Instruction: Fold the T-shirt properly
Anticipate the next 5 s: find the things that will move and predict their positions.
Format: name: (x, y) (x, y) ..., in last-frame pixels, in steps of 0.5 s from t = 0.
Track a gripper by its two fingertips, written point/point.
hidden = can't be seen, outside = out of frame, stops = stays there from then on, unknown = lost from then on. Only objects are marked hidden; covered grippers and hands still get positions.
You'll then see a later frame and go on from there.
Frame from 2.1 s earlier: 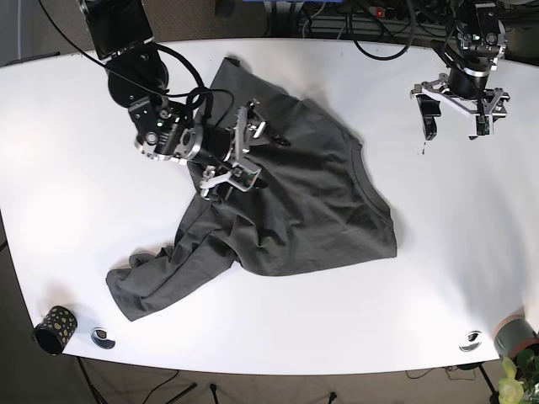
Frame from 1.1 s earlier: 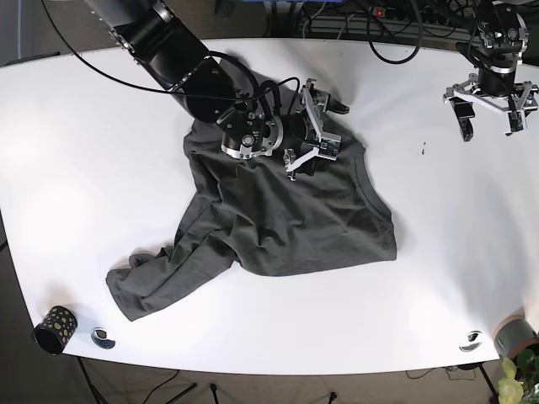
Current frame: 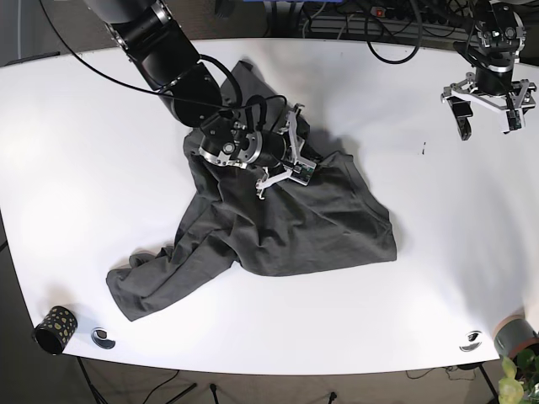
dark grey T-shirt: (265, 206) (266, 221) (263, 259) (264, 303) (268, 319) (276, 318) (273, 318) (273, 318) (273, 318) (273, 318) (283, 316)
robot's left gripper: (506, 127)/(468, 131) (505, 128)/(467, 132) (478, 140)/(439, 140) (439, 164)/(399, 160) (405, 174)/(366, 167) (387, 187)/(347, 177) (322, 242)/(284, 228) (279, 270)/(243, 253) (275, 277)/(240, 263) (267, 280)/(266, 279) (325, 286)/(324, 286)
robot's right gripper: (315, 162)/(314, 165) (316, 214)/(315, 215) (314, 340)/(313, 342) outside outside outside outside outside outside outside outside

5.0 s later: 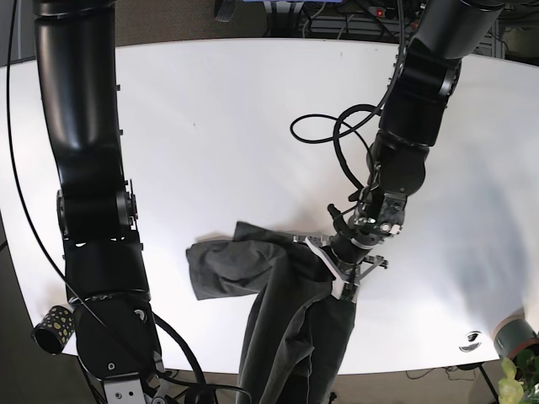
dark grey T-shirt: (283, 316) (324, 327) (303, 317) (287, 283) (295, 244) (302, 205) (300, 186) (299, 179) (298, 174) stops
robot's left gripper: (325, 286)/(324, 286) (417, 340)/(416, 340) (423, 337)/(422, 337) (410, 249)/(410, 249) (418, 181)/(417, 181) (436, 127)/(435, 126) (442, 116)/(441, 115) (451, 123)/(433, 110) (480, 167)/(440, 150) (477, 171)/(442, 168) (438, 174)/(413, 171)
robot's right gripper: outside outside outside (133, 341)/(131, 341) (133, 240)/(131, 241) (146, 170)/(145, 170) (158, 126)/(156, 126) (160, 118)/(158, 118) (170, 119)/(169, 119) (171, 129)/(169, 130) (171, 129)/(169, 129)

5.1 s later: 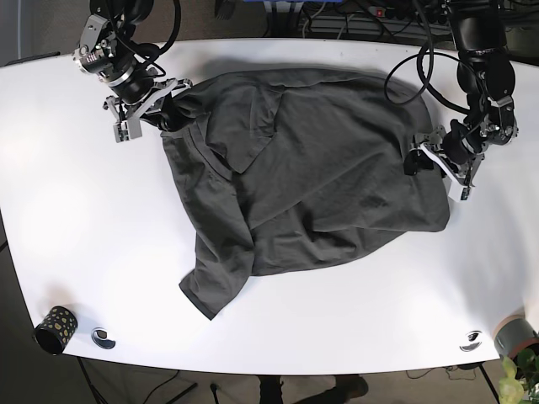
dark grey T-shirt: (298, 174) (303, 189) (300, 233) (313, 308) (318, 315) (317, 277) (316, 239) (319, 209) (325, 184) (328, 169) (328, 169)
robot's left gripper: (434, 176)/(412, 174) (444, 192)/(442, 191) (461, 271)/(459, 270) (470, 367)/(468, 366) outside (467, 339)/(464, 339) (456, 221)/(454, 220) (464, 163)/(462, 162) (473, 135)/(454, 125) (508, 151)/(482, 140) (516, 164)/(490, 154)
robot's right gripper: (170, 129)/(169, 129) (163, 146)/(162, 146) (130, 239)/(128, 239) (113, 337)/(111, 337) outside (94, 349)/(92, 350) (112, 217)/(111, 218) (118, 158)/(117, 158) (137, 118)/(133, 118) (163, 139)/(129, 147) (199, 184)/(168, 196)

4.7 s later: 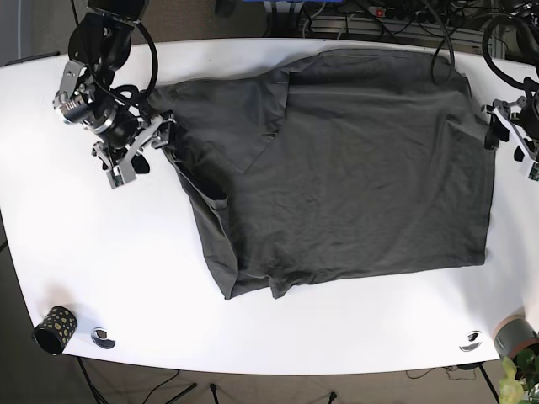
robot's left gripper: (517, 162)/(491, 152) (513, 160)/(487, 151) (510, 156)/(484, 147) (510, 157)/(484, 148) (529, 174)/(503, 167) (537, 190)/(512, 186) (523, 190)/(498, 185) (523, 190)/(498, 185) (523, 189)/(497, 184) (523, 190)/(498, 185) (520, 220)/(496, 221)
robot's right gripper: (179, 162)/(147, 172) (200, 199)/(170, 209) (223, 208)/(193, 223) (223, 211)/(208, 219) (205, 227)/(203, 228) (172, 219)/(170, 220) (170, 238)/(153, 240) (172, 251)/(141, 252) (172, 242)/(142, 242) (191, 243)/(162, 243) (195, 237)/(185, 238)

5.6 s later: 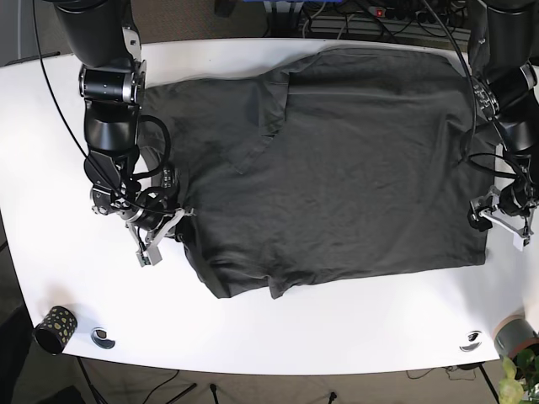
dark grey T-shirt: (321, 169) (321, 169) (320, 169) (318, 212) (314, 284) (310, 356) (304, 326) (294, 270) (290, 225) (293, 196) (296, 178)
robot's left gripper: (504, 216)/(476, 225) (484, 225)/(455, 229) (459, 227)/(458, 227) (472, 243)/(471, 243) (488, 311)/(487, 310) outside (519, 396)/(518, 396) (505, 282)/(504, 282) (500, 206)/(499, 206) (504, 162)/(491, 157) (518, 153)/(492, 144)
robot's right gripper: (187, 237)/(186, 237) (189, 239)/(187, 239) (188, 233)/(187, 233) (171, 252)/(170, 252) (132, 315)/(131, 316) outside (87, 392)/(86, 392) (112, 268)/(111, 268) (122, 196)/(120, 197) (135, 145)/(133, 146) (152, 111)/(125, 122)

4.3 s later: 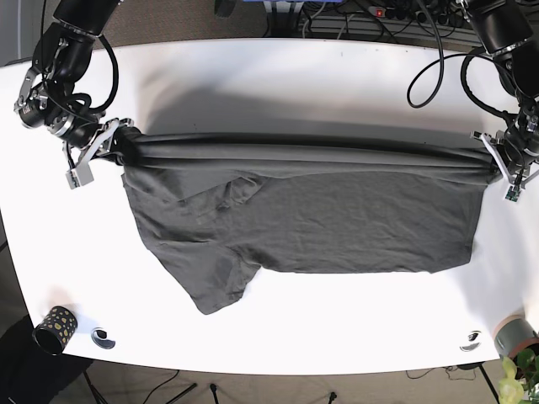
dark grey T-shirt: (294, 207) (292, 180) (301, 176) (301, 176) (303, 172) (312, 152) stops
robot's left gripper: (499, 176)/(498, 176) (509, 153)/(484, 142) (522, 177)/(495, 168) (489, 159)/(464, 149) (487, 132)/(463, 123) (492, 98)/(468, 87) (504, 158)/(477, 145) (509, 175)/(482, 164) (508, 174)/(481, 162) (515, 173)/(488, 161) (525, 202)/(499, 195)
robot's right gripper: (130, 164)/(128, 164) (144, 113)/(125, 118) (154, 119)/(125, 131) (178, 110)/(148, 122) (175, 105)/(144, 115) (167, 82)/(134, 95) (155, 151)/(122, 164) (153, 221)/(124, 224) (185, 239)/(157, 241) (206, 235)/(179, 239) (210, 232)/(200, 233)

